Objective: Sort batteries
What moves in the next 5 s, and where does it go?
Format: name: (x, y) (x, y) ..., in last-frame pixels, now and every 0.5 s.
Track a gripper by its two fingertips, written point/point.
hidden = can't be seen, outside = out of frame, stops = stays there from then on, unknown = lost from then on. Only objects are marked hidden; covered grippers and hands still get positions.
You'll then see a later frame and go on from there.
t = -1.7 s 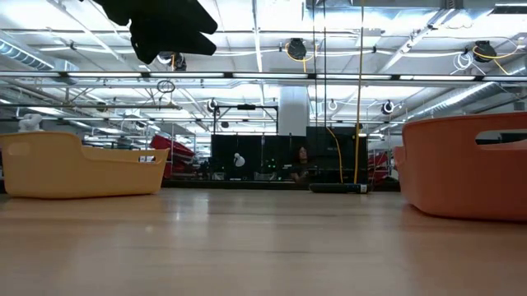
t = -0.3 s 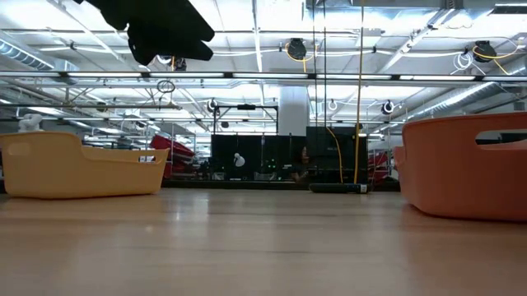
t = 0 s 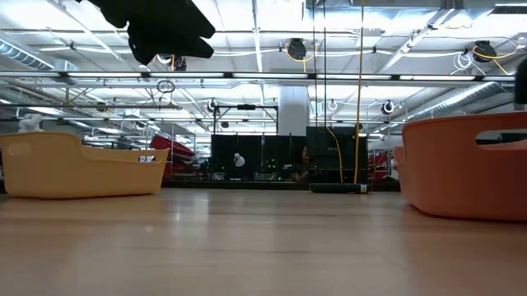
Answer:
silver and black battery: hidden (514, 225) (342, 217) (210, 210) (128, 205) (82, 202) (81, 202) (86, 201) stops
orange plastic basket: (474, 167) (472, 167) (463, 168) stops
robot's left gripper: (213, 53)/(213, 34) (217, 47)/(217, 38) (219, 31)/(220, 23) (152, 153)/(144, 137) (110, 191)/(104, 184) (86, 201)/(81, 200) (82, 204)/(74, 206) (88, 202)/(87, 202) (90, 201)/(87, 202) (97, 199)/(86, 203) (108, 196)/(76, 205)
robot's right gripper: outside outside (426, 133)/(396, 121) (401, 85)/(388, 82) (409, 82)/(396, 79) (409, 82)/(394, 78) (407, 83)/(392, 78) (406, 83)/(391, 78) (405, 82)/(391, 77) stops

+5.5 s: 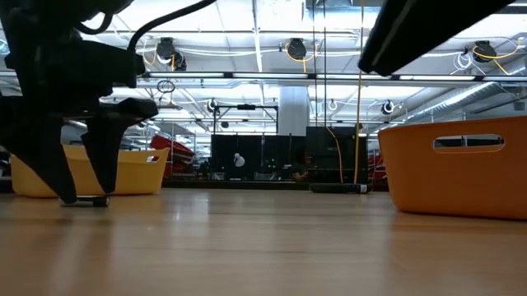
silver and black battery: (84, 201) (77, 201) (78, 201) (85, 200) (99, 196) (110, 193) hidden hidden hidden hidden hidden
robot's left gripper: (112, 193)/(75, 203) (88, 198)/(65, 204) (74, 195)/(50, 206) (87, 201)/(63, 214) (78, 218)/(75, 219) (113, 192)/(111, 193) (127, 124)/(126, 124) (98, 119)/(98, 125) (135, 72)/(136, 68) (171, 55)/(171, 45) (175, 65)/(175, 64)
robot's right gripper: (377, 72)/(364, 70) (243, 60)/(246, 65) (159, 104)/(167, 111) (179, 105)/(183, 111) (231, 32)/(230, 46) (271, 7)/(271, 22) (288, 23)/(287, 35) (325, 44)/(321, 52) outside (347, 27)/(347, 36) (371, 34)/(370, 40)

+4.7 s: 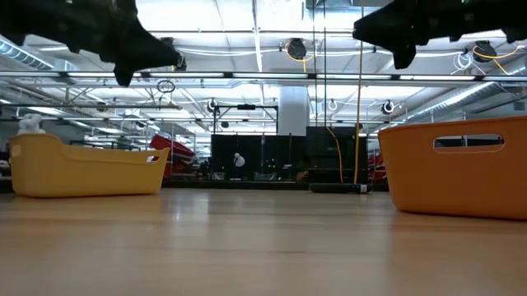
robot's left gripper: (178, 59)/(179, 53) (168, 75)/(169, 74) (158, 86)/(158, 85) (156, 85)/(156, 85) (154, 98)/(154, 98) (153, 103)/(153, 103) stops
robot's right gripper: (354, 23)/(353, 31) (388, 36)/(387, 41) (411, 40)/(410, 45) (409, 48)/(409, 52) (403, 80)/(404, 81) stops

